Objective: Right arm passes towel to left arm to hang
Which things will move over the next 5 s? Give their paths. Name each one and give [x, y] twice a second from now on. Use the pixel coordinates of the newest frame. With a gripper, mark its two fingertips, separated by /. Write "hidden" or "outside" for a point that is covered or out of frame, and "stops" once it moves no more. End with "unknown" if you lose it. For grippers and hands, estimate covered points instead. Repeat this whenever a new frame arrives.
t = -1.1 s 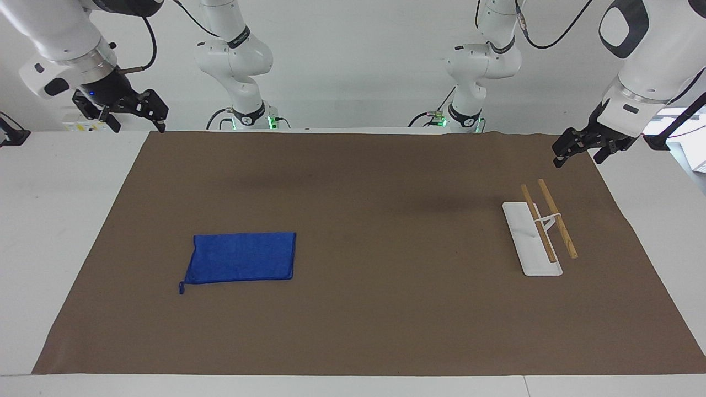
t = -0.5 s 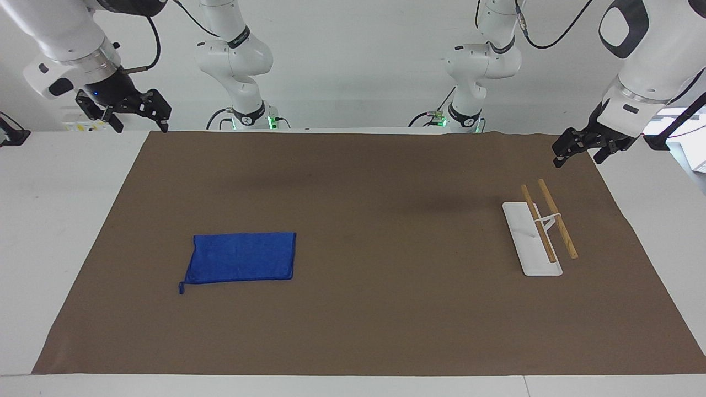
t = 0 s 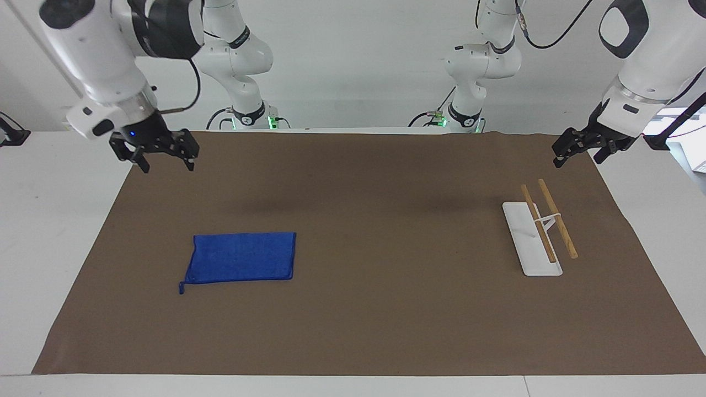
blue towel: [242, 257] [242, 257] [242, 257] [242, 257] [249, 255] [277, 247] [338, 223] [377, 210] [382, 213] stops
robot's left gripper: [559, 164]/[597, 160] [559, 164]/[597, 160] [559, 164]/[597, 160] [559, 164]/[597, 160] [560, 164]/[598, 160] [564, 174]/[599, 166] [460, 221]/[487, 208] [422, 234]/[438, 212] [413, 224]/[424, 200] [413, 220]/[420, 206] [410, 217]/[416, 206]
robot's right gripper: [151, 172]/[192, 170] [215, 244]/[247, 242] [225, 249]/[253, 247] [233, 249]/[250, 247] [240, 248]/[243, 247] [262, 230]/[266, 230] [338, 208]/[341, 209] [374, 196]/[377, 198] [382, 199]/[384, 201] stops

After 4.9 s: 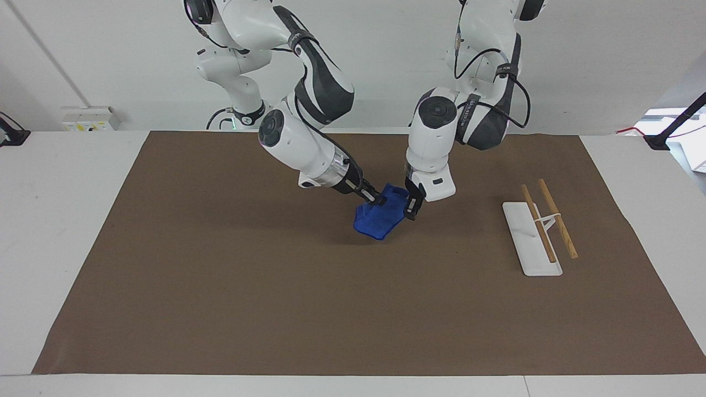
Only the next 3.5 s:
blue towel: [382, 213] [383, 213] [392, 224] [453, 230] [523, 224] [546, 223] [543, 229] [542, 230]
robot's left gripper: [411, 218]/[417, 206] [412, 211]/[413, 210] [416, 207]/[416, 207] [478, 208]/[478, 208] [566, 195]/[567, 194] [609, 204]/[610, 203] [607, 201]/[623, 186] [582, 184]/[611, 170]
robot's right gripper: [381, 200]/[383, 202] [381, 200]/[383, 202] [375, 198]/[384, 207] [277, 209]/[309, 217] [157, 171]/[196, 173] [115, 123]/[159, 125] [123, 139]/[166, 139] [125, 140]/[168, 140]

